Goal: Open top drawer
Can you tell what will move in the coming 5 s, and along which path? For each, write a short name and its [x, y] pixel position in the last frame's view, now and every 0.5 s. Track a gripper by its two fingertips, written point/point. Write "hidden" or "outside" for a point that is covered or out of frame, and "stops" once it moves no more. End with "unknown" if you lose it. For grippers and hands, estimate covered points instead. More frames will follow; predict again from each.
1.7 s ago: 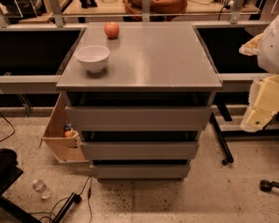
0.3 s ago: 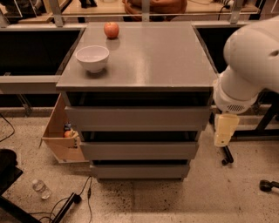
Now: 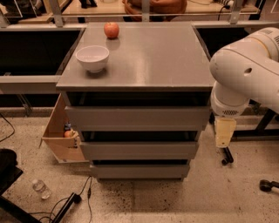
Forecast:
grey top drawer: [139, 113] [139, 113] [139, 113] [139, 113] [139, 113] [139, 113] [139, 115] [139, 118] [139, 121] stops
robot gripper with yellow fingers: [222, 145]/[214, 100] [219, 144]/[212, 103] [210, 144]/[205, 108] [199, 145]/[195, 113] [193, 143]/[190, 114] [190, 141]/[187, 115] [189, 136]/[187, 120] [190, 132]/[188, 126] [191, 132]/[189, 127] [190, 133]/[189, 127] [190, 135]/[189, 124]

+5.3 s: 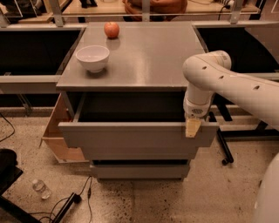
grey top drawer: [139, 121] [139, 121] [138, 122] [138, 124] [138, 128] [138, 134] [138, 139] [139, 142] [139, 143] [138, 146] [138, 149]
robot gripper with yellow fingers: [190, 137]/[188, 123] [192, 144]/[188, 114] [192, 154]/[188, 123] [191, 160]/[188, 136] [192, 156]/[190, 145] [196, 158]/[194, 152] [206, 168]/[204, 161] [214, 172]/[211, 166] [218, 177]/[215, 170] [222, 177]/[219, 171] [225, 179]/[222, 173]

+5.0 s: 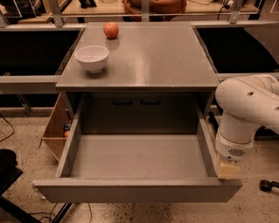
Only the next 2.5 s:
robot gripper with yellow fingers: [225, 179]/[222, 173] [224, 178]/[221, 173] [225, 185]/[220, 169] [226, 194]/[218, 162] [229, 200]/[217, 155] [241, 183]/[225, 135]

